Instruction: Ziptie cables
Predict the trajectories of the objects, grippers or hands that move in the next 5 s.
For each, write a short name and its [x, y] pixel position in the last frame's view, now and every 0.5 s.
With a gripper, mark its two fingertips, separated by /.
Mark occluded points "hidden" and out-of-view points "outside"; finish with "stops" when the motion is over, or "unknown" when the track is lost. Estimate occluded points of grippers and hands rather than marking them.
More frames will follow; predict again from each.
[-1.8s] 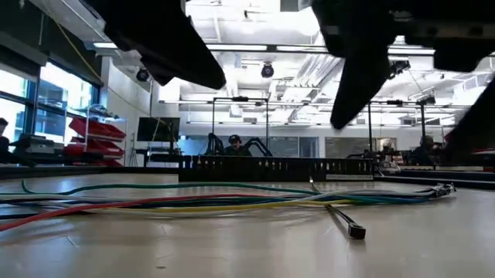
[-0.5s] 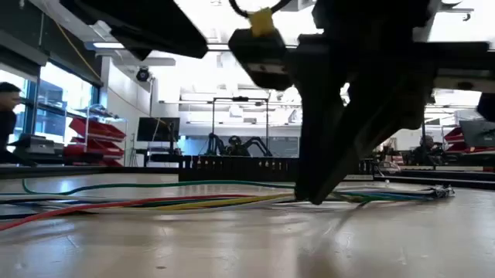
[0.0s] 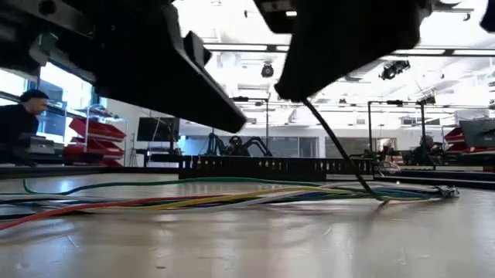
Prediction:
black zip tie: [358, 175] [376, 161] [384, 156] [391, 150] [426, 143] [438, 141] [421, 144] [443, 143] [467, 156] [480, 207] [480, 209]
bundle of multicolored cables: [230, 199] [232, 201] [236, 201] [240, 202] [246, 203] [249, 204] stops
left gripper: [245, 121]/[238, 131] [312, 138]/[306, 148] [343, 105]/[337, 117] [374, 73]/[368, 86] [399, 33]/[395, 50] [412, 20]/[406, 39] [418, 29]/[409, 48] [454, 33]/[442, 55] [473, 68]/[464, 85] [493, 124]/[493, 143] [493, 128]/[493, 146]
right gripper: [281, 95]/[298, 100] [306, 52]/[323, 63] [317, 35]/[333, 44] [327, 19]/[343, 25] [355, 5]/[372, 7] [378, 3]/[395, 6] [389, 8]/[406, 15] [427, 4]/[448, 10] [432, 14]/[450, 16] [440, 87]/[451, 101] [381, 160]/[396, 180]

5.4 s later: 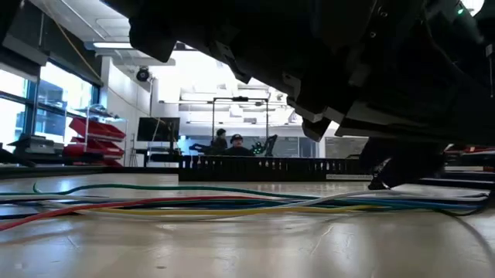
black zip tie: [480, 209] [480, 209] [480, 208] [479, 205] [466, 178] [439, 156] [398, 163] [357, 171] [343, 178] [357, 183] [361, 185]
bundle of multicolored cables: [250, 205] [250, 205] [250, 205] [250, 204] [247, 202] [242, 199] [238, 195] [234, 192] [231, 195] [232, 200] [234, 202]
left gripper: [493, 128]/[493, 147] [493, 129]/[493, 147] [493, 129]/[493, 148] [493, 131]/[493, 149] [486, 105]/[482, 122] [458, 86]/[451, 100] [411, 103]/[404, 114] [365, 120]/[358, 128] [351, 135]/[343, 142] [367, 136]/[360, 144] [370, 135]/[363, 144]
right gripper: [362, 167]/[371, 188] [376, 156]/[383, 187] [378, 163]/[380, 186] [379, 181]/[383, 190] [367, 162]/[373, 168] [345, 134]/[349, 141] [328, 126]/[332, 134] [310, 118]/[314, 126] [297, 128]/[301, 136] [298, 130]/[302, 139] [303, 126]/[306, 135]

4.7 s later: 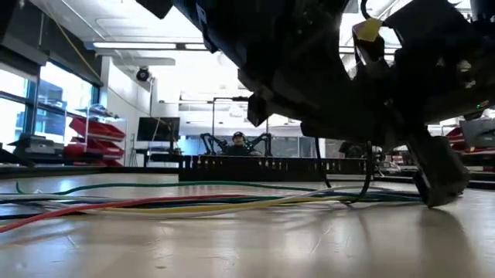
black zip tie: [366, 184] [358, 185] [358, 182] [359, 177] [358, 168] [356, 164] [355, 164] [356, 160] [356, 157] [357, 153] [356, 152]
bundle of multicolored cables: [234, 202] [234, 202] [235, 200] [236, 197] [236, 193] [236, 190] [235, 190] [234, 188] [233, 185] stops
left gripper: [376, 133]/[369, 141] [367, 137]/[359, 145] [370, 131]/[362, 140] [372, 122]/[364, 132] [369, 108]/[362, 118] [366, 101]/[358, 112] stops
right gripper: [302, 127]/[306, 135] [303, 126]/[307, 135] [304, 124]/[308, 135] [305, 116]/[309, 127] [306, 112]/[309, 123] [306, 110]/[309, 122] [306, 107]/[309, 119] [304, 101]/[308, 114] [303, 96]/[307, 108] [302, 91]/[306, 103] [301, 97]/[304, 110]

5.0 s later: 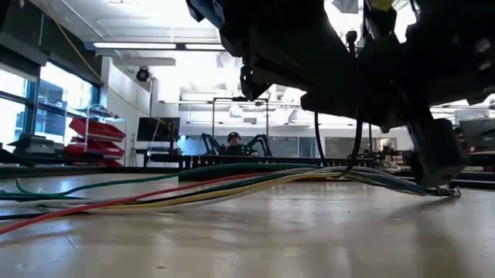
black zip tie: [356, 152] [357, 154] [357, 154] [357, 154] [358, 157] [357, 154] [358, 153] [364, 150] [364, 153] [361, 159] [360, 164]
bundle of multicolored cables: [232, 182] [234, 185] [234, 185] [234, 185] [237, 187] [236, 185] [236, 183] [238, 182] [239, 185] [240, 191] [244, 195]
left gripper: [367, 100]/[360, 111] [367, 100]/[360, 111] [367, 100]/[360, 111] [367, 100]/[360, 111] [368, 100]/[360, 111] [369, 100]/[361, 110] [369, 99]/[361, 110] [374, 92]/[366, 105] [373, 102]/[365, 115] [371, 113]/[362, 126] [371, 117]/[362, 130]
right gripper: [301, 97]/[304, 110] [306, 94]/[308, 107] [306, 94]/[308, 107] [306, 94]/[309, 107] [301, 100]/[304, 112] [307, 97]/[310, 109] [305, 90]/[309, 102] [309, 86]/[312, 97] [317, 81]/[320, 93] [323, 80]/[328, 92] [329, 81]/[335, 93]

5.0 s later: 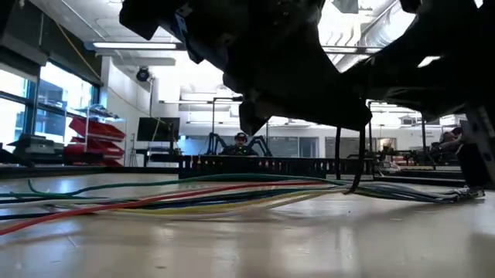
black zip tie: [360, 164] [369, 170] [374, 175] [372, 175] [367, 175] [363, 175] [352, 176] [351, 175] [351, 175] stops
left gripper: [371, 117]/[362, 130] [372, 113]/[364, 127] [373, 112]/[366, 127] [374, 115]/[366, 129] [374, 114]/[366, 128] [375, 113]/[366, 127] [372, 119]/[362, 132] [373, 120]/[363, 133] [372, 117]/[363, 130] [374, 105]/[367, 119] [374, 106]/[367, 120]
right gripper: [329, 81]/[335, 93] [330, 73]/[338, 102] [332, 73]/[332, 113] [334, 82]/[325, 117] [337, 83]/[334, 108] [340, 84]/[343, 99] [343, 92]/[347, 107] [341, 84]/[343, 112] [341, 84]/[339, 118] [345, 96]/[337, 128] [325, 110]/[323, 126]

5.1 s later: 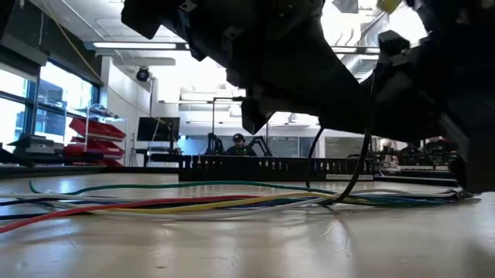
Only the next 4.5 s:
black zip tie: [355, 176] [351, 176] [335, 178] [329, 173] [325, 175] [311, 201] [307, 210] [310, 214] stops
left gripper: [374, 106]/[367, 120] [370, 103]/[362, 117] [348, 123]/[340, 134] [349, 92]/[342, 105] [336, 100]/[330, 113] [312, 109]/[305, 121] [264, 138]/[258, 147] [290, 148]/[284, 157] [299, 146]/[294, 154] [301, 141]/[295, 149]
right gripper: [321, 113]/[320, 125] [317, 114]/[319, 125] [305, 103]/[308, 115] [309, 111]/[312, 121] [295, 113]/[298, 123] [273, 133]/[278, 143] [269, 135]/[275, 143] [278, 115]/[284, 122] stops

